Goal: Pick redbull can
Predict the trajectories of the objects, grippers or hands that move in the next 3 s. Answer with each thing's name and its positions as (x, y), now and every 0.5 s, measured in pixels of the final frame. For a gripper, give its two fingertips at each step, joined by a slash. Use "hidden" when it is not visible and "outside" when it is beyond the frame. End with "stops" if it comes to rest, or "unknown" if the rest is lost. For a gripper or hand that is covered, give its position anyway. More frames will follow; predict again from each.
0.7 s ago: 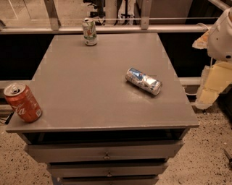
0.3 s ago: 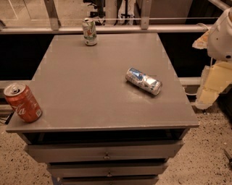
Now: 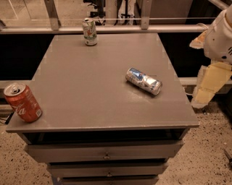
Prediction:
silver and blue Red Bull can: (144, 81) (144, 81) (144, 81) (144, 81) (144, 79) (138, 73) (132, 66)
robot gripper: (197, 106)/(191, 45) (170, 102)/(171, 51) (149, 100)/(156, 58) (137, 95)/(147, 66) (136, 87)/(144, 74) (131, 80)/(138, 66) (125, 73)/(131, 59)

